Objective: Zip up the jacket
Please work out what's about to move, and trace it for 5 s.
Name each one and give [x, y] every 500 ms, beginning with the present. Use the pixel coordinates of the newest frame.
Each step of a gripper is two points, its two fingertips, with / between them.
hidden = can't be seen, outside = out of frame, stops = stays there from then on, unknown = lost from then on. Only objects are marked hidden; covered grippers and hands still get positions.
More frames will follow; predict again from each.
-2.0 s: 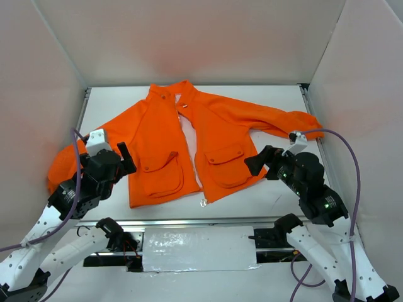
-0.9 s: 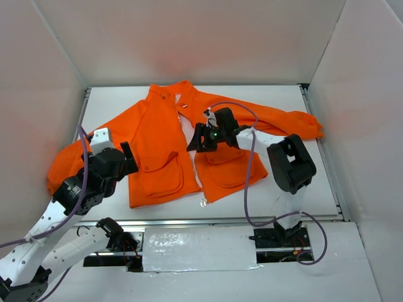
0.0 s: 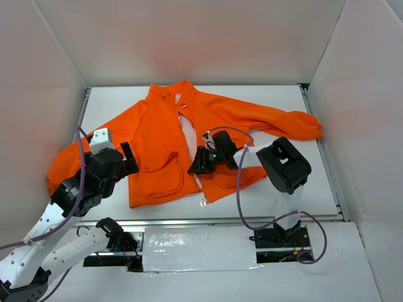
robot's left gripper: [109, 164]/[133, 158] [120, 164]/[143, 160] [171, 190]/[185, 188] [179, 186]/[190, 185] [179, 187]/[187, 186] [183, 186]/[185, 185] [186, 186]/[186, 186] [180, 189]/[180, 189] [174, 186]/[174, 186] stops
robot's right gripper: [188, 172]/[192, 174] [189, 172]/[189, 172] [187, 170]/[187, 170] [186, 172]/[186, 172] [186, 172]/[186, 172] [185, 172]/[185, 172] [183, 172]/[187, 175] [190, 176]/[200, 178] [206, 187]/[217, 184] [211, 196]/[220, 192] [209, 199]/[217, 193]

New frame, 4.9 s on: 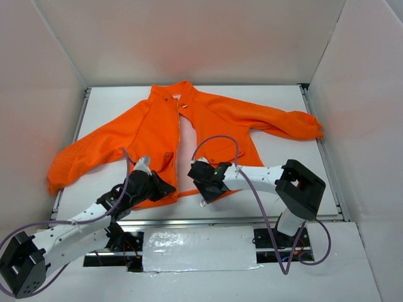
robot's left gripper: [174, 188]/[174, 188] [175, 189]/[175, 189] [174, 190]/[174, 190] [176, 187]/[176, 187] [185, 167]/[185, 167] [172, 163]/[172, 163] [166, 165]/[166, 165] [164, 166]/[164, 166] [160, 170]/[160, 170] [155, 170]/[155, 170] [155, 172]/[155, 172]
robot's right gripper: [209, 200]/[218, 194] [206, 200]/[213, 194] [205, 199]/[205, 199] [202, 188]/[202, 188] [203, 186]/[203, 186] [194, 155]/[194, 155] [198, 169]/[198, 169] [197, 161]/[197, 161] [184, 163]/[184, 163] [196, 160]/[196, 160] [190, 151]/[190, 151]

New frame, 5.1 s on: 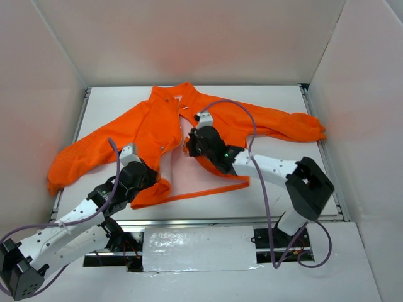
robot's left gripper: [155, 172]/[155, 172] [154, 173]/[154, 173] [154, 173]/[154, 173] [154, 173]/[154, 173] [154, 173]/[154, 173] [153, 172]/[153, 172] [153, 170]/[153, 170] [169, 159]/[169, 159] [177, 163]/[177, 163] [179, 160]/[179, 160] [180, 165]/[180, 165]
robot's right gripper: [187, 145]/[187, 145] [189, 161]/[189, 161] [190, 169]/[190, 169] [193, 152]/[193, 152] [197, 151]/[197, 151] [190, 147]/[190, 147] [204, 156]/[204, 156] [192, 179]/[192, 179] [198, 174]/[198, 174] [192, 180]/[192, 180] [192, 177]/[192, 177]

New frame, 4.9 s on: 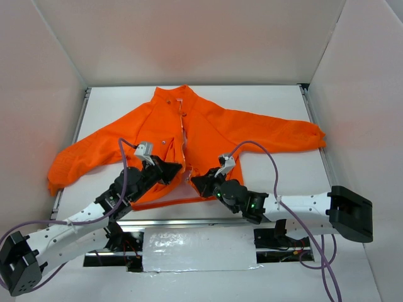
robot's left gripper: [180, 164]/[180, 164] [181, 166]/[181, 166] [180, 164]/[180, 164] [161, 162]/[161, 162] [146, 168]/[146, 168] [146, 169]/[146, 169] [147, 168]/[147, 168] [143, 172]/[143, 172] [139, 172]/[139, 172] [141, 172]/[141, 172] [169, 159]/[169, 159]
robot's right gripper: [192, 178]/[192, 178] [192, 178]/[192, 178] [191, 176]/[191, 176] [182, 148]/[182, 148] [198, 171]/[198, 171] [196, 158]/[196, 158] [186, 140]/[186, 140] [190, 173]/[190, 173] [187, 157]/[187, 157] [191, 157]/[191, 157] [191, 175]/[191, 175]

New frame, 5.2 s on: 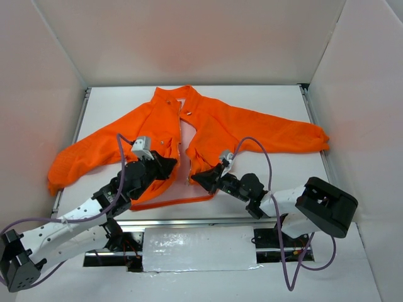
robot's right gripper: [192, 176]/[192, 176] [191, 173]/[191, 173] [191, 163]/[191, 163] [188, 167]/[188, 167] [187, 168]/[187, 168] stops

